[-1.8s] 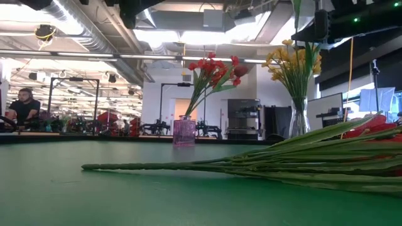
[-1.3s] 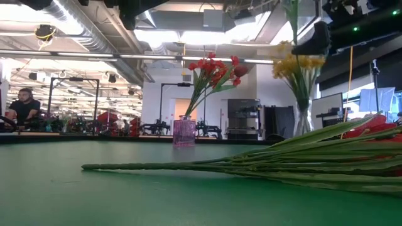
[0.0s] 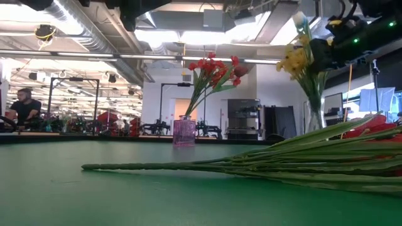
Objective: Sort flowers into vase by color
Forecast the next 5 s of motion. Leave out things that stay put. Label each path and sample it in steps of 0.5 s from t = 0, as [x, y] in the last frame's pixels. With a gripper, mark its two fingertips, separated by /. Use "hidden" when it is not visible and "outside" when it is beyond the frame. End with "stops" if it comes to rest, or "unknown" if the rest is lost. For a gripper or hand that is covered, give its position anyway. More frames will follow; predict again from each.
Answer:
white tulip: [308, 55] [308, 62] [308, 62] [313, 58] [316, 58] stops
robot's left gripper: outside [173, 1]/outside [172, 5]/outside [171, 12]/outside [171, 12]/outside [171, 12]/outside outside [181, 28]/[171, 9] [216, 104]/[210, 98] [226, 144]/[223, 147] [232, 181]/[232, 191]
robot's right gripper: [309, 69]/[309, 69] [307, 76]/[308, 76] [305, 76]/[307, 76] [300, 77]/[308, 79] [306, 60]/[313, 64] [314, 33]/[320, 42] outside/[315, 7] outside outside outside outside

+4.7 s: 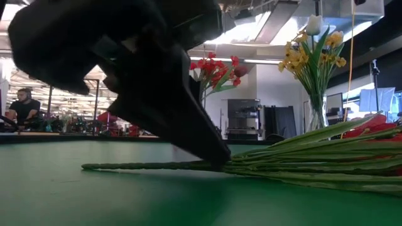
red flower bunch with long leaves: [308, 158] [308, 158] [303, 141] [268, 75] [221, 3] hidden hidden hidden hidden hidden hidden
robot's left gripper: [227, 159]/[225, 166] [237, 186]/[239, 195] [243, 182]/[243, 182] [199, 76]/[199, 76] outside outside outside outside outside outside outside

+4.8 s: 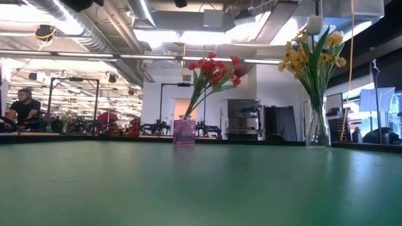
red flower bunch with long leaves: hidden hidden hidden [199, 11] [199, 11] [200, 11] [187, 8] [178, 5] [183, 9] [187, 14] [184, 15]
robot's left gripper: outside outside outside outside outside outside outside outside outside [191, 3]/[191, 3] [183, 18]/[183, 18]
robot's right gripper: outside outside outside outside outside outside outside outside outside/[265, 12] outside/[278, 13] outside/[306, 9]

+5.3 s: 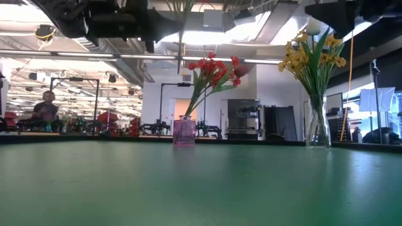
red flower bunch with long leaves: [181, 15] [180, 15] [181, 17] [181, 20] [182, 22] [189, 38] [196, 55] [195, 68] [195, 77] stops
robot's left gripper: [183, 26]/[183, 26] [182, 27]/[182, 27] [188, 35]/[188, 35] [183, 39]/[183, 38] [181, 45]/[181, 45] [192, 70]/[192, 70] [192, 81]/[192, 81] [191, 90]/[191, 90] [187, 101]/[188, 100] [186, 106]/[189, 104] [175, 81]/[178, 78]
robot's right gripper: outside/[305, 10] [329, 9]/[319, 23] [333, 27]/[332, 28] [339, 30]/[338, 30] [336, 41]/[336, 42] [335, 47]/[335, 47] [333, 49]/[333, 50] [333, 42]/[333, 42] stops

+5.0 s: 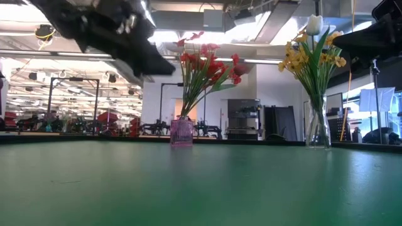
robot's left gripper: [174, 77]/[177, 74] [156, 28]/[156, 28] [124, 12]/[124, 12] [117, 36]/[117, 36] [112, 42]/[112, 42] [109, 41]/[109, 41] [108, 46]/[108, 46] stops
robot's right gripper: [334, 42]/[334, 42] [335, 51]/[335, 51] [340, 40]/[340, 40] [338, 50]/[338, 50] [339, 44]/[339, 44] stops

